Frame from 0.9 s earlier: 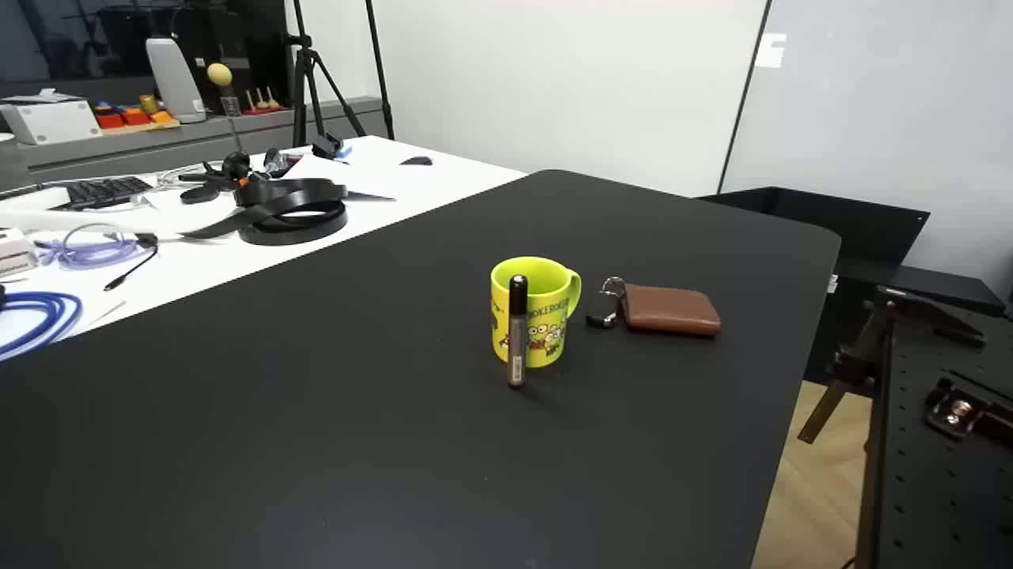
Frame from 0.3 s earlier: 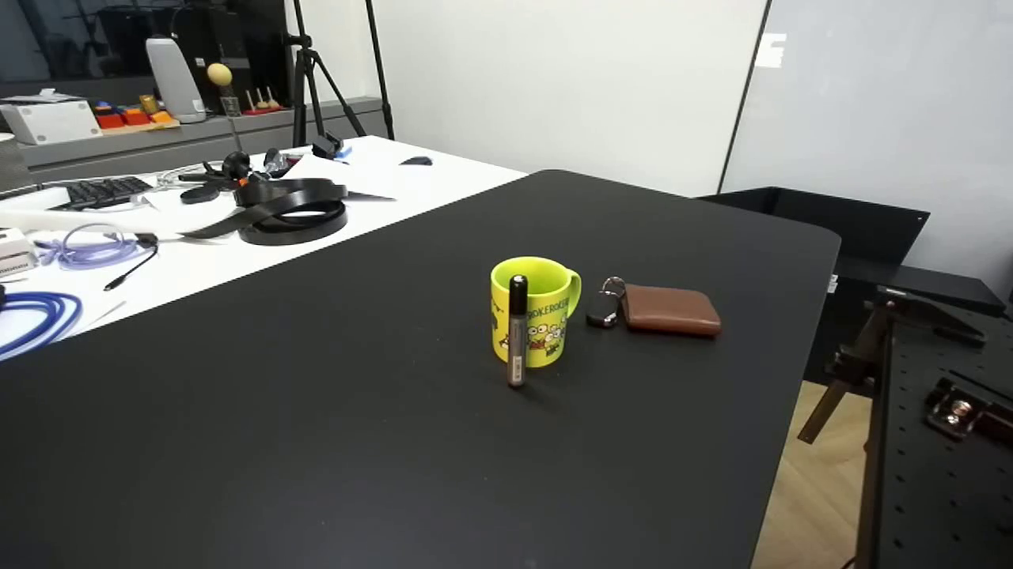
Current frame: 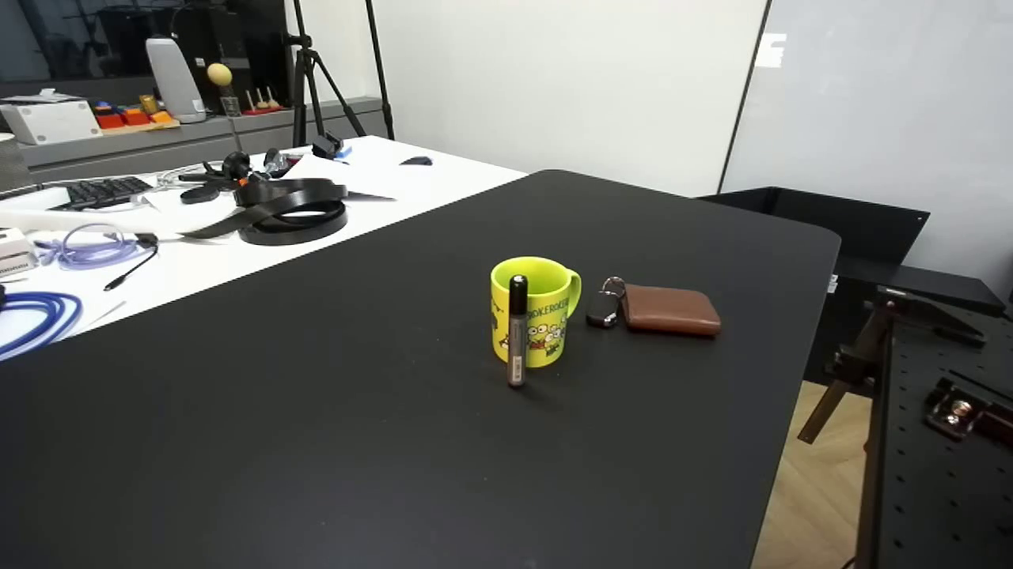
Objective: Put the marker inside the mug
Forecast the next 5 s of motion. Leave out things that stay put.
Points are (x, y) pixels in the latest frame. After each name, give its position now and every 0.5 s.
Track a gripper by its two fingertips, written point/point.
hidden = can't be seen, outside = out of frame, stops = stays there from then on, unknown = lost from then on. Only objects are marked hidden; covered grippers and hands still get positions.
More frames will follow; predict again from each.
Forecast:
black and silver marker: (518, 332) (518, 332) (518, 332) (518, 332) (518, 332) (518, 332) (518, 332) (518, 332) (518, 332) (516, 330) (504, 309)
gripper: outside outside outside (668, 16)/(593, 51) (640, 149)/(583, 197) (598, 232)/(558, 280) (590, 243)/(552, 292) (568, 252)/(530, 303) (547, 268)/(513, 318) (522, 295)/(507, 319) (504, 286)/(495, 299)

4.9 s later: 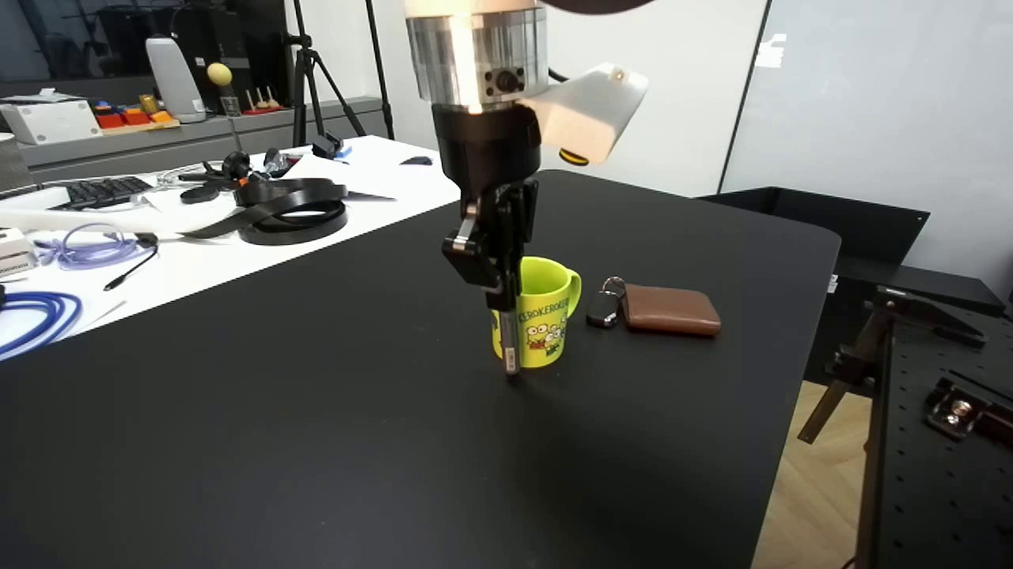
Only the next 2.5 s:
black and silver marker: (508, 319) (475, 242) (497, 239) (522, 240) (548, 242) (536, 275)
gripper: (507, 293)/(498, 306) (475, 208)/(464, 219) (513, 127)/(501, 135) (548, 146)/(538, 154) (550, 211)/(539, 220) (543, 251)/(533, 261)

